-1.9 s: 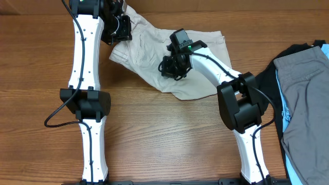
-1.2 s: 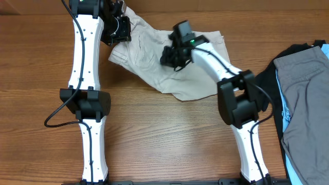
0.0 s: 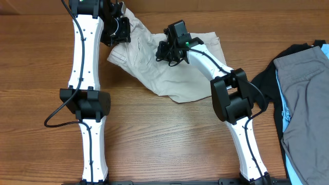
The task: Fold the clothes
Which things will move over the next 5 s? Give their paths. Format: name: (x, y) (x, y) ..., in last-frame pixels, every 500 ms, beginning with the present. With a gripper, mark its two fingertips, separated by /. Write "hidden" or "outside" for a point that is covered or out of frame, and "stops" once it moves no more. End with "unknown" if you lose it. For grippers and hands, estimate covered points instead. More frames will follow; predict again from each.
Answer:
beige shorts: (171, 62) (171, 62) (175, 62) (179, 62) (188, 63) (195, 64) (196, 66) (197, 68) (197, 68) (199, 68) (200, 69)
robot's left gripper: (128, 41)/(129, 41) (127, 40)/(128, 40) (138, 39)/(139, 39) (143, 38)/(144, 38) (171, 33)/(173, 33) (193, 43)/(196, 43) (192, 44)/(203, 44) (192, 40)/(198, 39) (185, 46)/(185, 46) (185, 50)/(186, 50) (189, 52)/(189, 52)
robot's right gripper: (157, 55)/(157, 55) (202, 56)/(202, 56) (233, 73)/(233, 73) (228, 77)/(228, 77) (225, 83)/(225, 83) (225, 83)/(226, 83) (225, 84)/(226, 84) (239, 76)/(239, 76) (219, 61)/(219, 61) (222, 84)/(222, 84) (225, 84)/(225, 84)

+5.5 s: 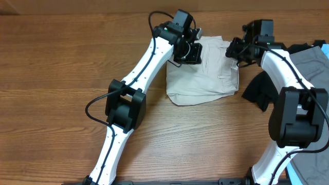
beige shorts: (202, 69) (202, 69) (202, 69) (203, 69) (195, 67) (187, 65) (177, 63) (172, 62) stops
robot's left gripper: (202, 62)/(202, 62) (225, 76)/(225, 76) (220, 80)/(220, 80) (217, 86)/(217, 86) (209, 88)/(210, 88) (187, 86)/(187, 87) (147, 63)/(148, 63) (163, 70)/(174, 70) (156, 81)/(174, 78) (146, 82)/(164, 79) (147, 80)/(166, 78)
robot's right gripper: (228, 48)/(228, 49) (227, 48)/(227, 48) (227, 50)/(227, 50) (227, 51)/(228, 51) (241, 40)/(260, 52) stops

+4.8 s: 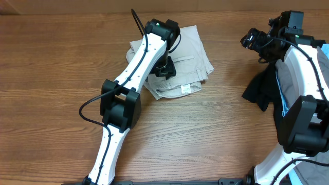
beige shorts: (172, 62) (172, 62) (172, 62) (172, 62) (172, 62) (168, 64) (143, 65) (86, 67) stops
robot's left gripper: (148, 81)/(166, 78) (152, 77)/(172, 76) (144, 75)/(167, 74) (139, 81)/(159, 73) (150, 93)/(169, 84) (158, 90)/(162, 88) (119, 83)/(120, 82) (70, 89)/(72, 88) (48, 88)/(72, 80) (107, 51)/(107, 51) (137, 63)/(137, 63)

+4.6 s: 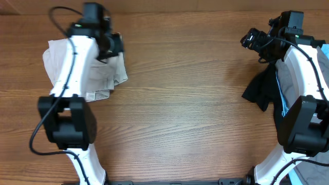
beige shorts: (84, 67) (84, 67) (83, 67) (77, 65) (72, 64) (72, 64) (69, 64) (64, 63) (62, 63) stops
robot's left gripper: (119, 52)/(119, 52) (136, 64)/(136, 64) (127, 77)/(127, 77) (107, 80)/(107, 80) (104, 80)/(104, 79) (109, 73)/(109, 73) (109, 67)/(109, 67) (98, 69)/(98, 69) (90, 63)/(91, 63) (93, 61)/(93, 61) (93, 46)/(98, 44)

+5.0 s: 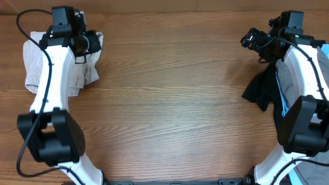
robot's left gripper: (93, 46)/(98, 44) (97, 50)/(121, 44) stops
robot's right gripper: (241, 41)/(260, 53) (241, 41)/(260, 52) (241, 41)/(260, 53) (241, 41)/(260, 53) (241, 31)/(262, 41) (240, 20)/(268, 23) (269, 62)/(304, 62) (260, 104)/(291, 101) (245, 100)/(272, 97) (239, 101)/(264, 100) (234, 104)/(258, 104)

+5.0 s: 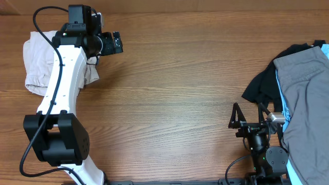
robot's left gripper: (97, 50)/(121, 44) (97, 50)/(121, 44) (97, 50)/(121, 44) (95, 48)/(119, 42) (68, 81)/(103, 78) (92, 107)/(118, 105) (96, 109)/(120, 108) stops

